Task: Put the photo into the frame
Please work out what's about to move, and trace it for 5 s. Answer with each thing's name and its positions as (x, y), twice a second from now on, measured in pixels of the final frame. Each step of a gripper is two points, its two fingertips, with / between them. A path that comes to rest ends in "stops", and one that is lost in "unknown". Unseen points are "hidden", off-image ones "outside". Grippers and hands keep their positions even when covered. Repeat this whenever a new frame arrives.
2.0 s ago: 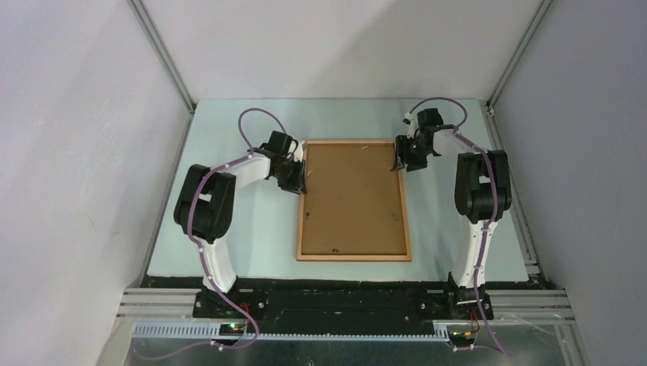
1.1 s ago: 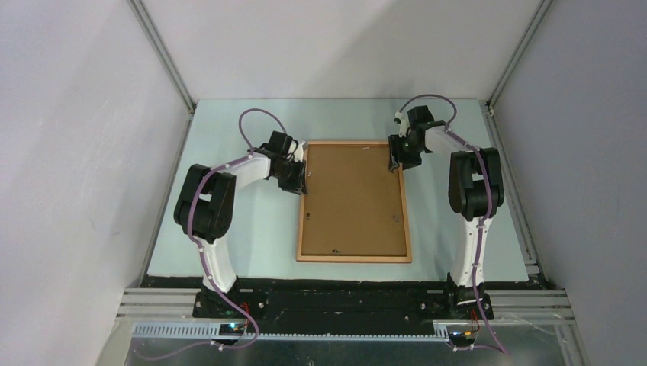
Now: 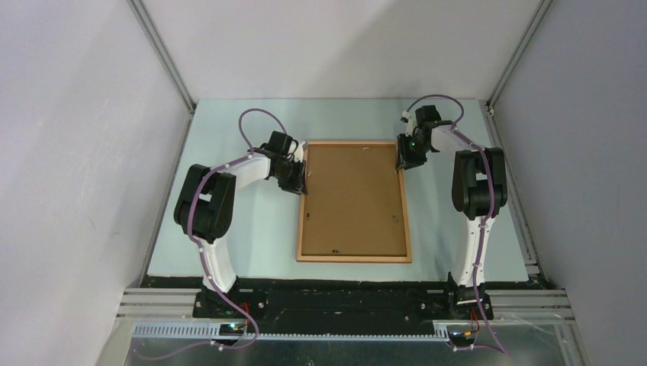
robot's right gripper: (398, 168)/(404, 168) (398, 170)/(405, 170) (398, 171)/(405, 171) (400, 170)/(409, 170) (415, 169)/(425, 170) (413, 203)/(425, 202) (399, 217)/(414, 212) (392, 223)/(407, 216) (394, 222)/(407, 216) stops

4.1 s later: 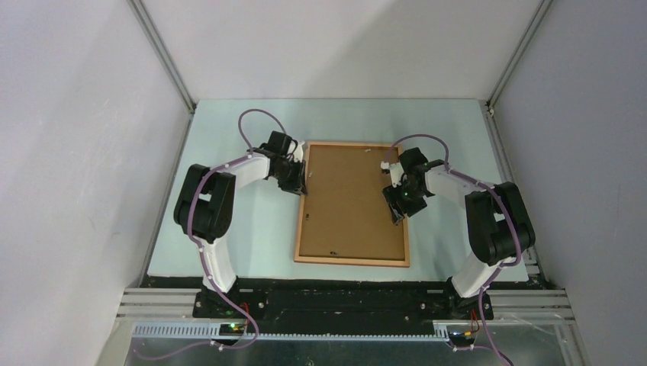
wooden picture frame with brown backing: (353, 203) (352, 204) (352, 204) (352, 204) (352, 204) (351, 204) (351, 204) (351, 204) (352, 205) (358, 207) (364, 210)
robot's right gripper: (394, 222)/(407, 216) (396, 220)/(406, 216) (398, 219)/(405, 216) (399, 219)/(405, 216) (398, 220)/(405, 215) (397, 222)/(405, 216) (398, 217)/(408, 213) (397, 201)/(408, 200) (399, 198)/(404, 198) (407, 198)/(407, 198) (415, 199)/(416, 199)

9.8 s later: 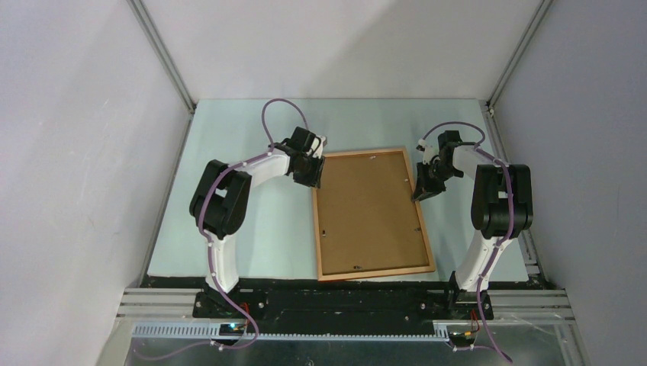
wooden picture frame with brown backing: (369, 212) (369, 212) (369, 212) (369, 212) (368, 206) (369, 198) stops
robot's left gripper: (312, 186)/(319, 187) (313, 186)/(319, 187) (313, 186)/(318, 187) (303, 184)/(323, 191) (304, 193)/(325, 202) (309, 197)/(329, 206) (311, 199)/(329, 208) stops

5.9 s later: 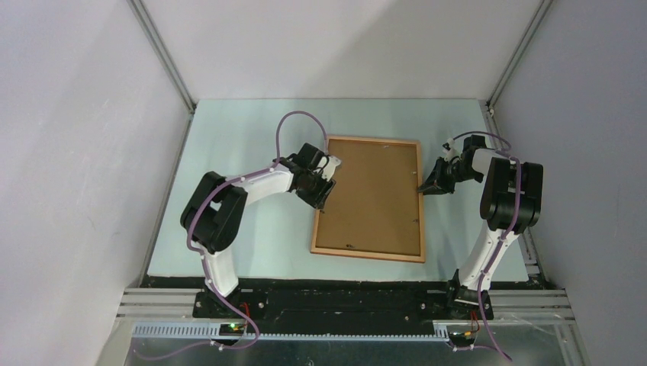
wooden picture frame with brown backing: (370, 197) (370, 198) (370, 199) (370, 199) (370, 199) (370, 199) (371, 199) (373, 200) (374, 200) (355, 209) (348, 211)
robot's left gripper: (313, 201)/(322, 208) (311, 200)/(323, 209) (310, 199)/(323, 210) (304, 199)/(321, 211) (293, 195)/(313, 207) (291, 194)/(312, 206) (290, 193)/(310, 204) (278, 187)/(300, 197) (273, 186)/(296, 196) (268, 185)/(291, 194) (266, 187)/(289, 194)
robot's right gripper: (421, 192)/(421, 192) (421, 192)/(421, 192) (421, 192)/(422, 192) (420, 191)/(423, 193) (419, 189)/(426, 193) (416, 188)/(422, 190) (421, 185)/(423, 185) (425, 169)/(427, 168) (404, 166)/(406, 164) (375, 166)/(376, 164) (361, 166)/(362, 164)

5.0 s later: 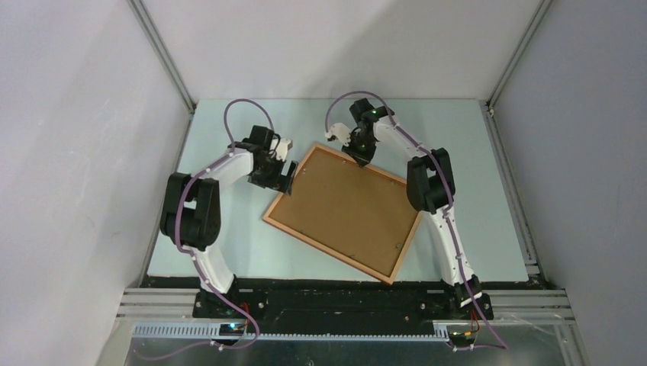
wooden picture frame with brown backing: (348, 211) (341, 215) (336, 218) stops
robot's left gripper: (266, 187)/(289, 193) (259, 185)/(283, 189) (256, 188)/(279, 191) (251, 188)/(275, 190) (254, 185)/(278, 187) (261, 183)/(283, 184) (264, 186)/(283, 187) (270, 187)/(285, 188) (274, 187)/(284, 188) (271, 187)/(285, 187) (268, 187)/(280, 187)
robot's right gripper: (361, 166)/(362, 164) (349, 170)/(349, 168) (341, 172)/(341, 170) stops

